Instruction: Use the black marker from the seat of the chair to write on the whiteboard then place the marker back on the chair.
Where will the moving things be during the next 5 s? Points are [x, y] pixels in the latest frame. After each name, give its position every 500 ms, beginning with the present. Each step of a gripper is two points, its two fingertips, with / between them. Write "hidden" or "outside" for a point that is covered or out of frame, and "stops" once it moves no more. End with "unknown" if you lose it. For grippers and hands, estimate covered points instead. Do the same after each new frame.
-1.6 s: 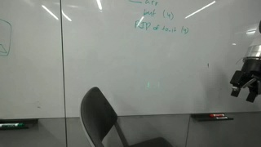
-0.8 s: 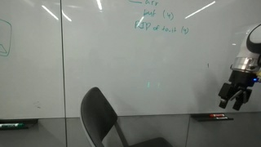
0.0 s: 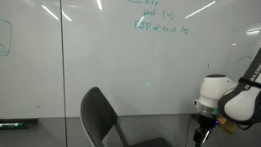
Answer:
black-capped whiteboard marker: hidden hidden hidden hidden hidden hidden hidden [192, 134] [208, 106] [209, 90] [204, 84]
gripper: [205, 139]/outside outside outside outside outside outside outside [196, 135]/[194, 137] [211, 107]/[209, 108] [213, 89]/[210, 91] [207, 83]/[205, 85]

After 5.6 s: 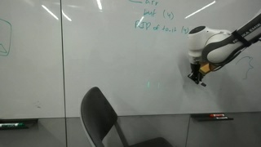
black-capped whiteboard marker: [197, 80] [196, 81] [204, 80] [208, 80] [207, 81] [208, 82] [208, 84] [209, 85] [212, 87] [210, 87] [208, 90]
gripper: [200, 82]/[198, 83] [199, 82]/[197, 83] [209, 81]/[207, 83] [213, 81]/[211, 83] [209, 81]/[207, 83] [208, 83]/[205, 84] [209, 83]/[206, 84] [215, 86]/[213, 88] [216, 88]/[214, 90] [214, 87]/[212, 89] [213, 89]/[211, 91]

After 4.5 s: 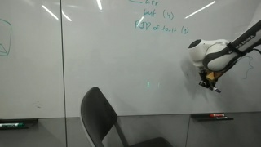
black-capped whiteboard marker: [210, 87] [208, 91] [204, 93] [195, 91] [189, 89] [193, 90] [197, 91] [202, 89] [202, 96] [199, 108] [196, 119]
gripper: [214, 88]/[212, 89] [213, 89]/[211, 91] [209, 95]/[206, 97] [196, 95]/[194, 97] [190, 88]/[188, 89] [192, 87]/[190, 88] [199, 91]/[197, 93] [208, 90]/[205, 92] [210, 89]/[208, 90] [205, 100]/[203, 101] [201, 120]/[199, 122]

